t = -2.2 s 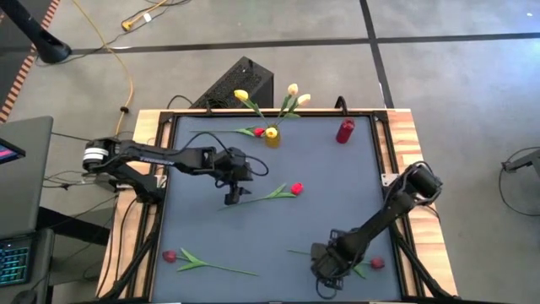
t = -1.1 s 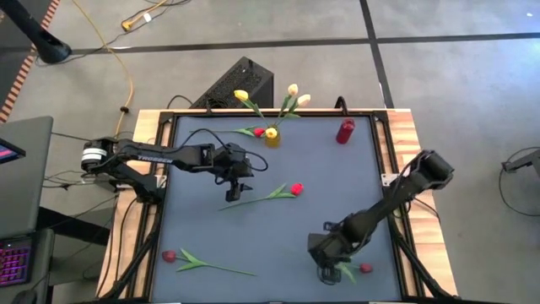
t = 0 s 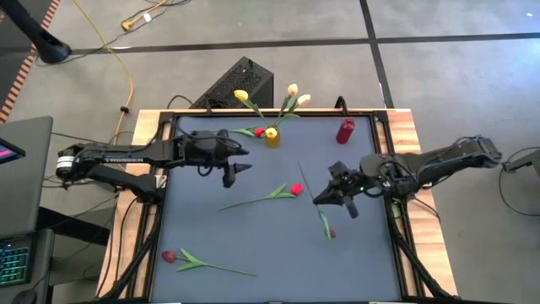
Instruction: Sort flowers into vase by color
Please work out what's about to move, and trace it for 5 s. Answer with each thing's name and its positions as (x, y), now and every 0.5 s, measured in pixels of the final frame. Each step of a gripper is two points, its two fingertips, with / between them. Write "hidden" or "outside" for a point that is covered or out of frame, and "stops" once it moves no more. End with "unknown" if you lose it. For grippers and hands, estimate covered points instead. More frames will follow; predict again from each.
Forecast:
dark red tulip: (320, 209) (326, 211) (316, 191) (322, 156) (327, 137) (327, 144) (326, 153) (326, 156) (325, 157) (325, 157) (323, 153)
robot's left gripper: (249, 154)/(252, 166) (252, 144)/(256, 156) (252, 142)/(256, 153) (251, 141)/(256, 152) (249, 137)/(255, 147) (251, 129)/(257, 139) (294, 133)/(297, 149) (323, 147)/(319, 159) (328, 158)/(323, 169) (327, 160)/(324, 165) (325, 161)/(325, 162)
robot's right gripper: (315, 203)/(315, 203) (323, 196)/(323, 196) (317, 175)/(317, 175) (324, 138)/(324, 138) (335, 123)/(334, 124) (330, 135)/(330, 136) (326, 140)/(326, 140) (326, 144)/(326, 144) (326, 145)/(325, 145) (325, 145)/(325, 146) (329, 141)/(325, 144)

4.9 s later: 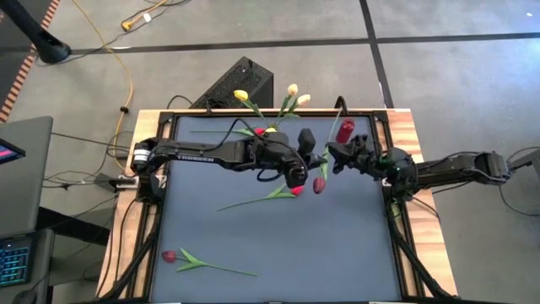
dark red tulip: (327, 155) (309, 141) (305, 133) (306, 136) (306, 137) (315, 127) (339, 98) (358, 78) (354, 82) (350, 88) (348, 94)
robot's left gripper: (325, 163)/(325, 163) (323, 145)/(323, 145) (310, 134)/(310, 134) (309, 137)/(309, 137) (308, 139)/(308, 139) (308, 138)/(309, 142) (288, 122)/(291, 136) (282, 131)/(284, 144) stops
robot's right gripper: (327, 142)/(325, 145) (328, 158)/(321, 158) (327, 166)/(320, 157) (310, 159)/(308, 147) (304, 156)/(304, 148) (306, 149)/(306, 149) (334, 109)/(334, 108) (350, 91)/(350, 91) (349, 94)/(349, 94) (346, 101)/(347, 100) (345, 103)/(349, 100)

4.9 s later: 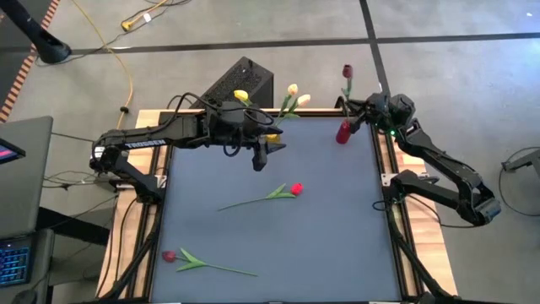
dark red tulip: (348, 92) (351, 103) (349, 103) stops
bright red tulip: (235, 132) (235, 132) (235, 132) (235, 132) (235, 132) (235, 132) (235, 132) (236, 129) (236, 120) (234, 107) (228, 64)
yellow tulip: (254, 109) (254, 109) (254, 109) (254, 109) (253, 109) (265, 103) stops
robot's left gripper: (283, 133)/(285, 146) (279, 136)/(281, 148) (263, 140)/(264, 152) (242, 144)/(243, 155) (226, 121)/(228, 131) (222, 127)/(223, 137) (221, 126)/(222, 135) (220, 132)/(221, 139) (221, 137)/(221, 138) (221, 121)/(221, 121) (220, 85)/(220, 85)
robot's right gripper: (346, 102)/(348, 100) (345, 112)/(354, 105) (353, 129)/(361, 120) (347, 154)/(352, 145) (334, 171)/(338, 161) (325, 177)/(330, 166) (325, 177)/(329, 167) (322, 177)/(326, 167) (321, 185)/(324, 174) (320, 184)/(323, 173) (313, 174)/(316, 163)

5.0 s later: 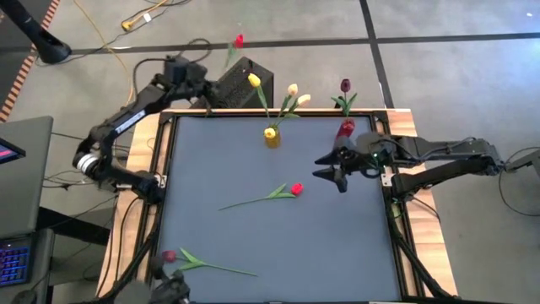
bright red tulip: (228, 64) (229, 56) (239, 87) (245, 104) (276, 127) (288, 133) (293, 133) (296, 130) (298, 127) (303, 125) (325, 113)
robot's left gripper: (220, 85)/(220, 85) (226, 79)/(226, 79) (248, 111)/(248, 111) (251, 121)/(251, 121) (279, 137)/(279, 137) (286, 143)/(286, 143) (287, 141)/(287, 141) (286, 140)/(286, 140) (286, 138)/(286, 138) (286, 137)/(286, 139) (267, 108)/(270, 120)
robot's right gripper: (313, 174)/(316, 163) (307, 145)/(307, 132) (293, 141)/(292, 129) (293, 141)/(291, 128) (296, 146)/(293, 130) (299, 148)/(298, 131) (293, 141)/(293, 124) (288, 141)/(289, 125) (289, 137)/(289, 129) (289, 133)/(289, 133) (315, 129)/(315, 129)

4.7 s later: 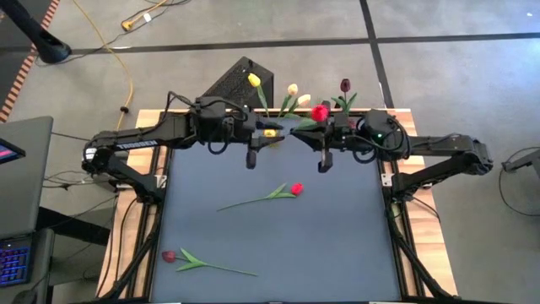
bright red tulip: (305, 124) (339, 106) (359, 93) (361, 92) (360, 94) (358, 98) (356, 108) (351, 122) (345, 130) (346, 128) (343, 122)
robot's left gripper: (283, 128)/(284, 136) (258, 100)/(262, 111) (256, 101)/(260, 111) (255, 104)/(259, 114) (255, 106)/(259, 115) (255, 106)/(259, 116) (255, 106)/(259, 116) (254, 109)/(257, 118) (252, 118)/(255, 127) (246, 142)/(247, 151) (246, 151)/(247, 160)
robot's right gripper: (292, 133)/(292, 132) (334, 116)/(334, 116) (359, 99)/(360, 99) (359, 98)/(360, 97) (361, 97)/(361, 97) (357, 103)/(358, 103) (355, 108)/(359, 106) (352, 122)/(362, 116) (349, 128)/(359, 120) (349, 130)/(358, 123) (338, 125)/(346, 121)

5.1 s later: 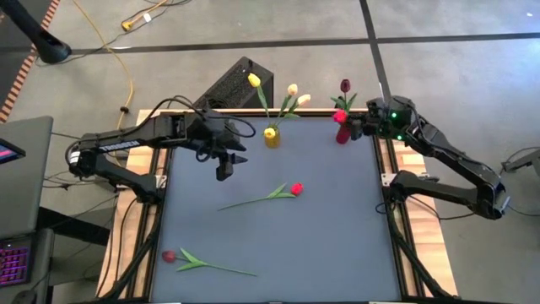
bright red tulip: (270, 196) (270, 196) (270, 196) (270, 196) (270, 196) (270, 196) (271, 196) (283, 191) (289, 166) (291, 155) (293, 153)
robot's left gripper: (246, 151)/(247, 161) (246, 154)/(247, 163) (243, 157)/(243, 166) (245, 175)/(246, 183) (249, 184)/(249, 193) (254, 194)/(255, 202) (253, 202)/(253, 208) (264, 199)/(264, 199) (268, 165)/(268, 165) (272, 172)/(272, 172) (274, 168)/(274, 168)
robot's right gripper: (338, 121)/(346, 118) (351, 111)/(360, 111) (350, 127)/(359, 127) (343, 144)/(351, 142) (336, 155)/(342, 150) (336, 162)/(340, 154) (338, 171)/(342, 162) (339, 178)/(341, 169) (334, 183)/(337, 175) (324, 185)/(329, 177) (301, 180)/(304, 167)

